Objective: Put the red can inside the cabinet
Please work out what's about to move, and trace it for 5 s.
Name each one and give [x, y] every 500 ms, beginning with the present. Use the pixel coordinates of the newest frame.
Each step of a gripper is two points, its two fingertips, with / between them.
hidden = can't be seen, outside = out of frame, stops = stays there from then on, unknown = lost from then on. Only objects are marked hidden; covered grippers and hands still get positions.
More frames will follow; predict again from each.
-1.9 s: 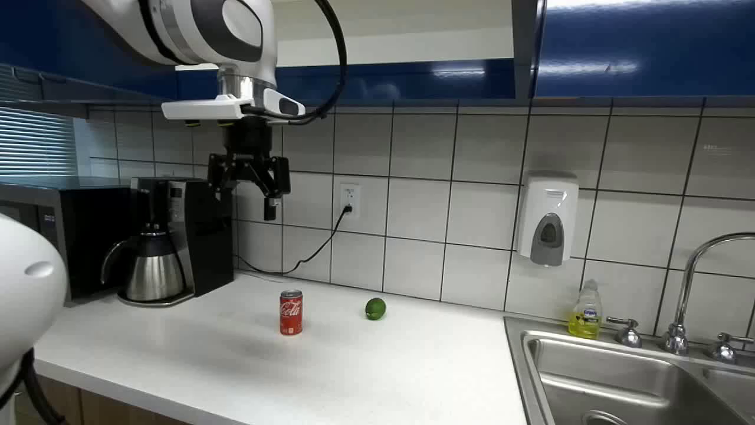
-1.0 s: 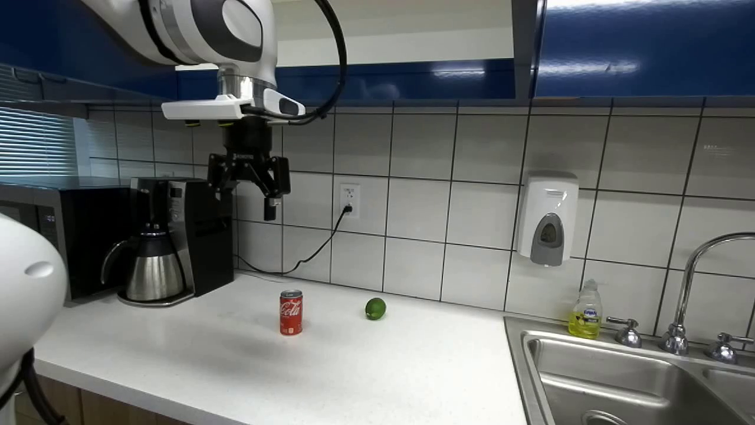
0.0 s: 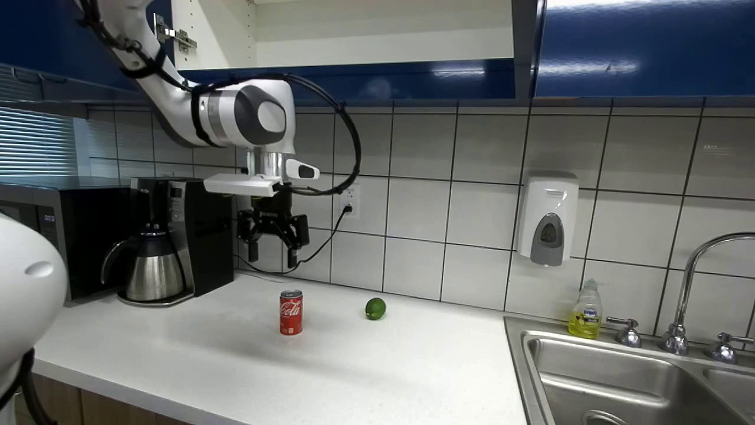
red Coca-Cola can: [291, 313] [291, 313] [291, 313] [291, 313] [291, 313] [291, 312] [290, 311] [290, 311] [291, 305] [294, 292] [297, 279]
gripper: [293, 267]/[255, 263] [294, 293]/[257, 291] [301, 314]/[265, 313] [303, 331]/[270, 330] [306, 322]/[274, 320] [305, 316]/[274, 315] [299, 318]/[277, 317] [298, 318]/[279, 316] [300, 317]/[281, 315] [305, 305]/[286, 304] [308, 288]/[289, 288]

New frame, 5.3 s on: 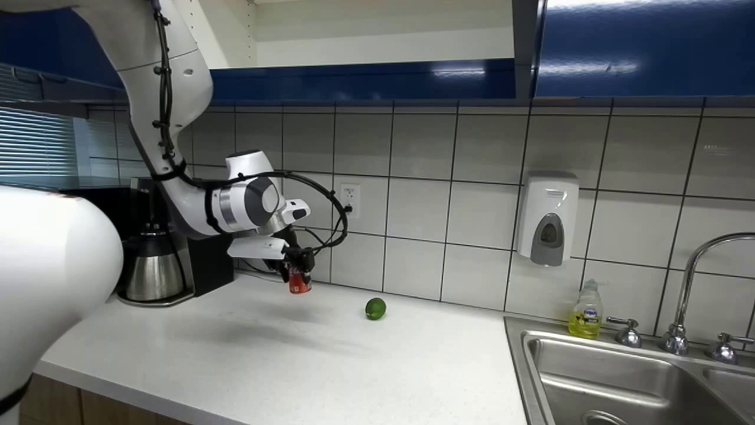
red Coca-Cola can: [298, 272] [292, 257] [285, 243] [277, 211] [269, 175] [261, 140] [262, 110] [264, 70] [270, 47] [277, 30] [288, 28]
gripper: [307, 281]/[288, 281] [303, 268]/[284, 268] [296, 251]/[276, 252] [282, 214]/[261, 214] [269, 183]/[249, 183] [269, 148]/[249, 149] [271, 116]/[251, 119] [274, 73]/[254, 77] [277, 41]/[257, 45] [285, 30]/[267, 34] [297, 31]/[279, 35]

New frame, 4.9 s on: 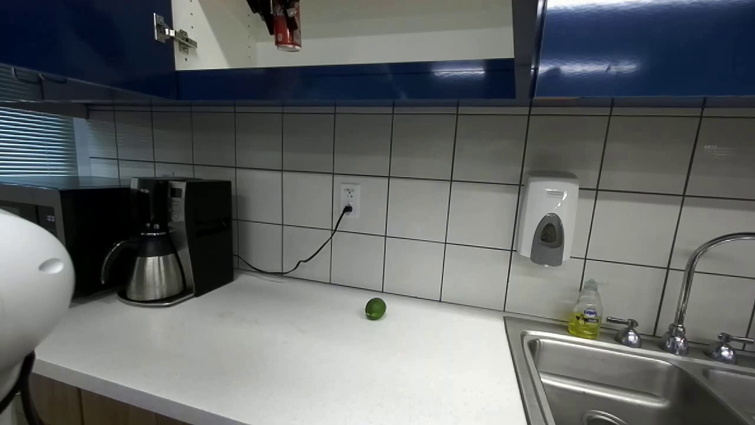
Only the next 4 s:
red Coca-Cola can: [287, 27] [301, 39] [309, 44] [313, 45] stops
gripper: [295, 30]/[277, 34] [310, 43]/[293, 47] [319, 51]/[303, 55] [324, 53]/[303, 58] [325, 47]/[300, 53] [321, 40]/[295, 47] [306, 25]/[279, 34] [291, 27]/[260, 38] [281, 86]/[249, 94]

